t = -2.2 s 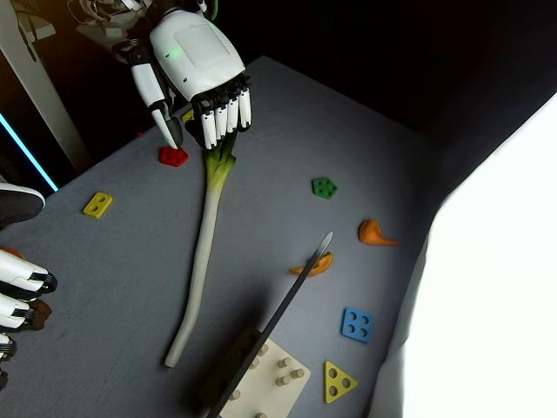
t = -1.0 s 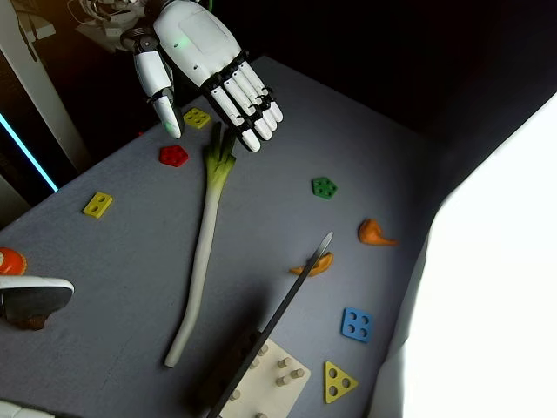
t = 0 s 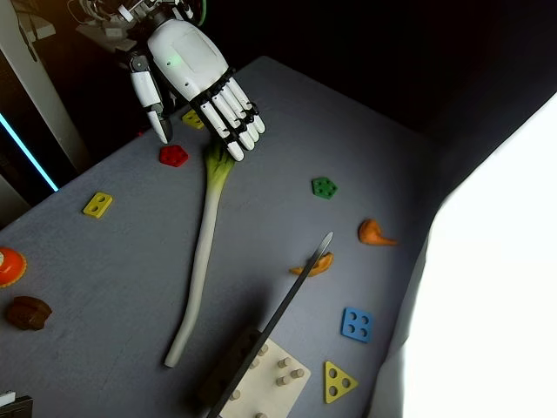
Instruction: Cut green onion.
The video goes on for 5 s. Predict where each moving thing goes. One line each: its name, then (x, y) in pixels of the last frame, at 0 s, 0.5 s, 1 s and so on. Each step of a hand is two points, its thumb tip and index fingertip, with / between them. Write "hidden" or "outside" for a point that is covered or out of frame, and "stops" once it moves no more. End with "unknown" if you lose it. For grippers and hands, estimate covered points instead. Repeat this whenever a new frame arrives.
large kitchen knife: (251, 357) (251, 357) (251, 357) (251, 357) (251, 357) (252, 361) (251, 364) (248, 360) (233, 351) (187, 314) (140, 258)
left robot hand: (109, 416)/(122, 416) (152, 416)/(183, 416) (166, 416)/(197, 416) (170, 416)/(200, 416) (170, 416)/(200, 416) (170, 416)/(199, 416) (168, 416)/(198, 416) (164, 416)/(194, 416) (145, 416)/(178, 416) (93, 386)/(129, 403) (47, 319)/(87, 366)
right robot hand: (166, 143)/(240, 160) (163, 147)/(233, 164) (150, 152)/(217, 169) (146, 156)/(210, 173) (152, 162)/(214, 179) (156, 164)/(217, 180) (156, 166)/(216, 181) (156, 167)/(216, 182) (155, 168)/(215, 183) (152, 169)/(211, 184) (151, 170)/(210, 185)

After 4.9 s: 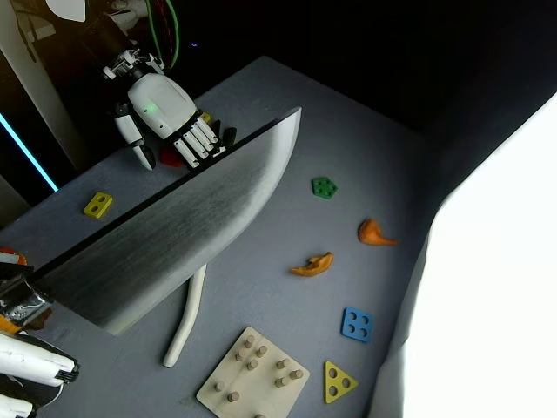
large kitchen knife: (133, 259) (166, 256) (181, 254) (184, 255) (168, 269) (151, 283) (167, 302) (205, 323) (243, 343) (260, 354) (265, 358)
left robot hand: (35, 322)/(74, 373) (96, 307)/(138, 341) (118, 300)/(160, 329) (124, 298)/(164, 326) (102, 316)/(143, 347) (80, 335)/(122, 369) (90, 357)/(130, 385) (121, 383)/(159, 399) (153, 408)/(187, 413) (170, 416)/(202, 416) (177, 416)/(209, 416)
right robot hand: (151, 170)/(210, 185) (151, 170)/(210, 185) (151, 170)/(210, 185) (151, 170)/(210, 185) (152, 169)/(210, 185) (153, 169)/(210, 185) (157, 169)/(215, 184) (163, 168)/(223, 184) (169, 168)/(230, 183) (175, 168)/(237, 187) (182, 169)/(243, 194)

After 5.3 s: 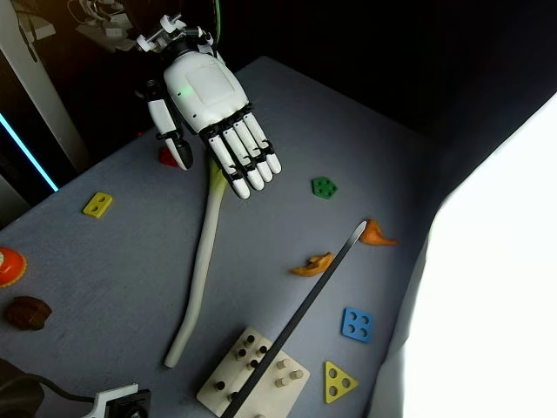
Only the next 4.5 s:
large kitchen knife: (267, 360) (256, 357) (248, 357) (252, 360) (258, 360) (263, 361) stops
left robot hand: (181, 416)/(213, 416) (173, 416)/(204, 416) (166, 416)/(196, 416) (172, 416)/(205, 416) (180, 416)/(212, 416) (182, 416)/(217, 416) (186, 416)/(225, 416) (191, 416)/(226, 416) (198, 416)/(222, 416) (151, 388)/(170, 416)
right robot hand: (186, 169)/(246, 198) (182, 168)/(243, 200) (180, 167)/(241, 201) (181, 166)/(241, 201) (180, 168)/(242, 201) (177, 168)/(239, 201) stops

